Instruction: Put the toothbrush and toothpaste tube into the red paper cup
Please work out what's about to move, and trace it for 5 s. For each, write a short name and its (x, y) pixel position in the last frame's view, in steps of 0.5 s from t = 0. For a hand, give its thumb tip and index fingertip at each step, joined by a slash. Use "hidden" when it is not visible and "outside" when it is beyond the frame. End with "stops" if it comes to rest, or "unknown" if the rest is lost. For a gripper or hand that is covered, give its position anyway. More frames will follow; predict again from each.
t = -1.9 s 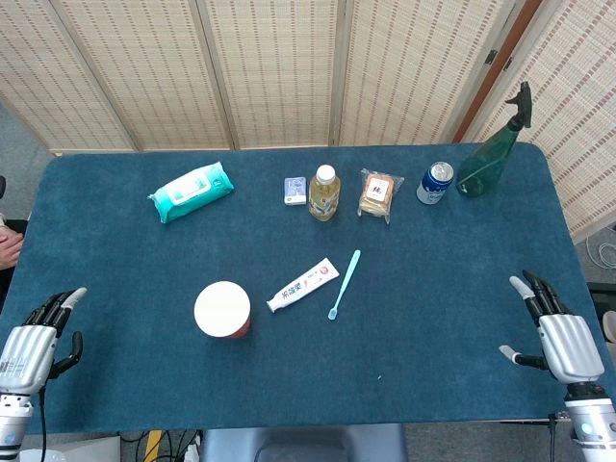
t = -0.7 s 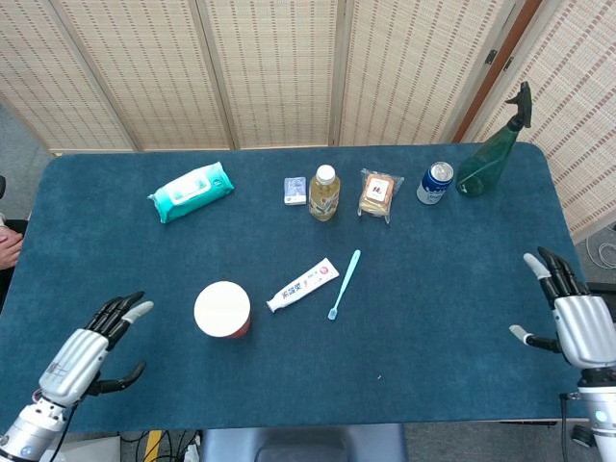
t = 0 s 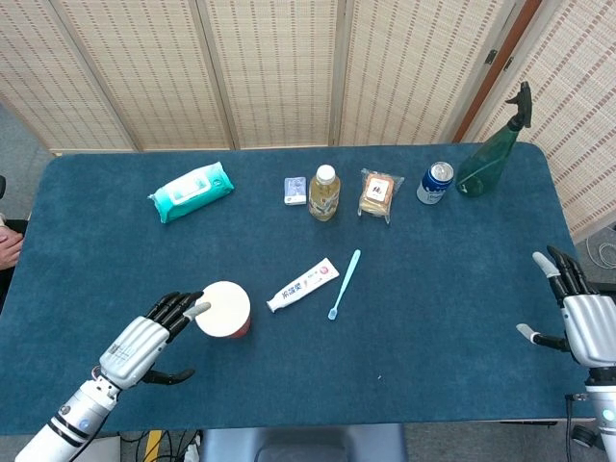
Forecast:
red paper cup: (223, 310) (223, 310) (223, 310) (223, 310) (223, 310) (223, 310) (223, 309) (226, 311) (236, 316) (245, 323) (251, 323)
left robot hand: (193, 371)/(210, 305) (214, 365)/(235, 302) (229, 364)/(251, 313) (223, 358)/(243, 307) (220, 350)/(232, 314) (219, 342)/(222, 324) (219, 336)/(219, 326) (224, 335)/(223, 328) (232, 342)/(232, 333) (241, 350)/(240, 342) (250, 354)/(249, 346)
right robot hand: (518, 325)/(534, 253) (522, 327)/(539, 255) (524, 329)/(541, 258) (525, 332)/(542, 261) (523, 333)/(540, 263) stops

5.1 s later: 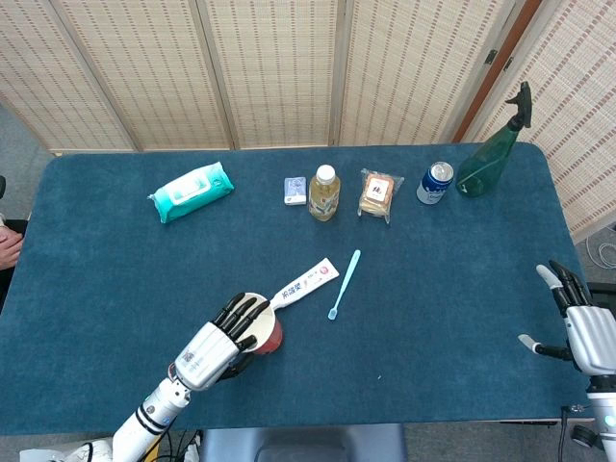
red paper cup: (252, 323) (265, 328) (274, 334) (279, 337) stops
left robot hand: (252, 354)/(250, 346) (264, 358)/(263, 351) (274, 364)/(273, 358) (271, 373)/(295, 346) (264, 372)/(296, 338) (235, 358)/(261, 326) (172, 321)/(190, 289) (132, 300)/(146, 278) (114, 295)/(127, 273) (106, 296)/(119, 276) (99, 295)/(111, 276)
right robot hand: (520, 336)/(537, 267) (521, 338)/(539, 268) (521, 339)/(541, 269) (522, 339)/(541, 269) (519, 338)/(538, 268) (509, 332)/(524, 262) (477, 316)/(479, 250) (429, 293)/(414, 250) (394, 282)/(374, 251) (376, 282)/(355, 256) (365, 284)/(345, 263)

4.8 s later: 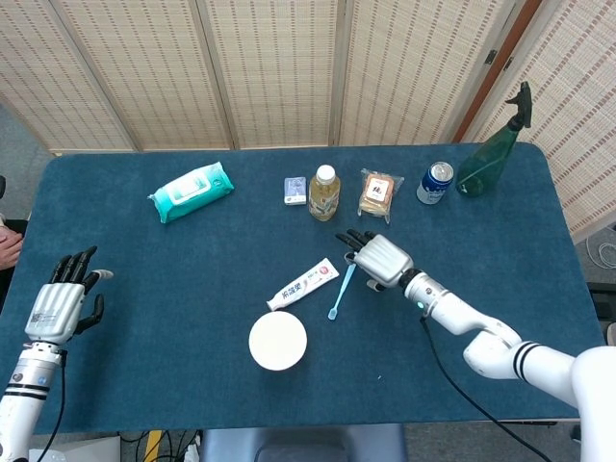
light blue toothbrush: (345, 284) (345, 284) (345, 284) (345, 284) (345, 285) (347, 285) (346, 285) (349, 283) (354, 276) (351, 269) (327, 281)
right robot hand: (369, 283)/(347, 261) (361, 285)/(341, 267) (353, 285)/(337, 271) (353, 286)/(342, 275) (354, 287)/(347, 278) (354, 287)/(348, 280) (352, 287)/(347, 280) (354, 284)/(348, 276) (360, 277)/(352, 269) (356, 272)/(352, 264) (332, 285)/(329, 275)

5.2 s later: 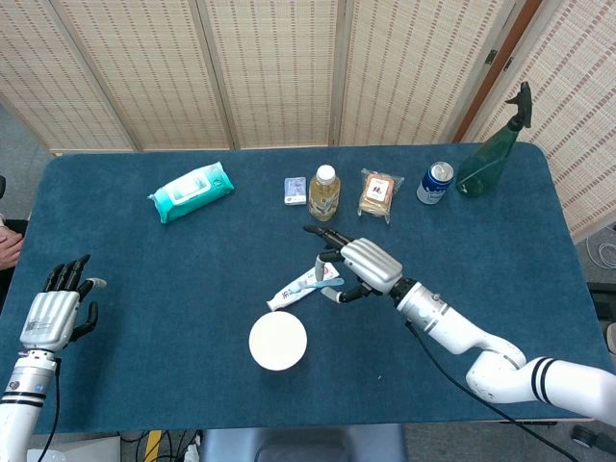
light blue toothbrush: (318, 285) (291, 310) (272, 326) (273, 330) (273, 336) (275, 345) (264, 344) stops
left robot hand: (93, 302)/(106, 285) (90, 305)/(102, 288) (84, 308)/(95, 292) (84, 309)/(95, 293) (83, 310)/(94, 293) (83, 311)/(95, 294) (85, 309)/(97, 293) (88, 307)/(99, 291) (85, 309)/(97, 292) (81, 311)/(93, 295) (79, 314)/(91, 299)
right robot hand: (322, 290)/(320, 280) (297, 315)/(292, 305) (279, 331)/(273, 322) (279, 336)/(273, 327) (278, 341)/(273, 332) (279, 347)/(272, 334) (288, 337)/(275, 317) (310, 301)/(295, 279) (314, 290)/(292, 266) (305, 295)/(281, 273) (302, 301)/(278, 281)

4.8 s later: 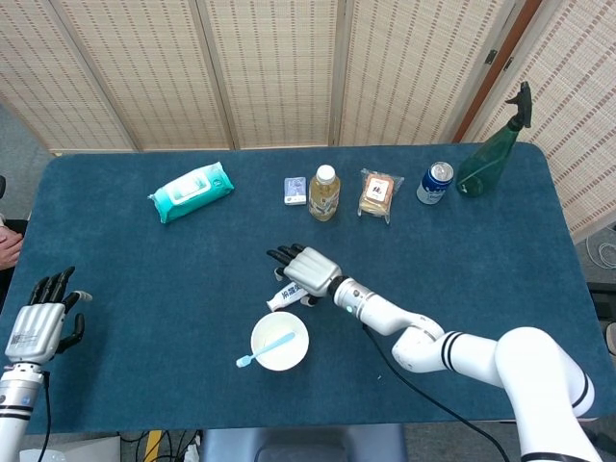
white toothpaste tube: (304, 284) (304, 284) (304, 284) (305, 286) (306, 284) (305, 276) (302, 261) (301, 258) (297, 257) (289, 277) (294, 303)
left robot hand: (79, 314)/(91, 298) (78, 315)/(90, 300) (77, 316)/(88, 302) (76, 317)/(88, 304) (77, 317)/(89, 303) (80, 316)/(91, 302) (84, 315)/(96, 300) (84, 315)/(95, 300) (88, 311)/(98, 297) (93, 309)/(104, 295) (95, 310)/(106, 295)
right robot hand: (302, 300)/(278, 280) (301, 303)/(277, 284) (299, 305)/(276, 286) (297, 305)/(280, 290) (298, 300)/(287, 285) (300, 289)/(291, 272) (302, 273)/(295, 253) (301, 270)/(295, 251) (295, 269)/(290, 250) (290, 290)/(280, 269) (295, 317)/(285, 295)

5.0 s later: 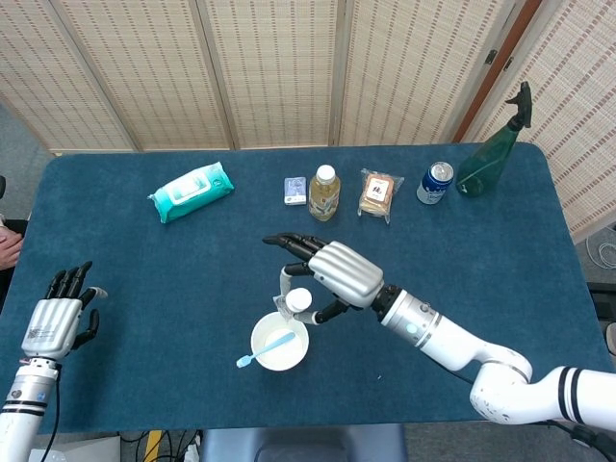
light blue toothbrush: (266, 348) (266, 348) (266, 348) (265, 350) (265, 354) (267, 359) (270, 361) (276, 363) (282, 364) stops
white toothpaste tube: (294, 303) (294, 321) (294, 334) (294, 338) (294, 340) (295, 341) (298, 340) stops
right robot hand: (295, 317)/(285, 295) (296, 332)/(286, 311) (296, 344)/(286, 324) (296, 348)/(285, 328) (297, 351)/(286, 331) (297, 351)/(287, 332) (299, 351)/(283, 328) (300, 350)/(273, 320) (301, 344)/(264, 301) (310, 332)/(274, 273) (352, 314)/(322, 249)

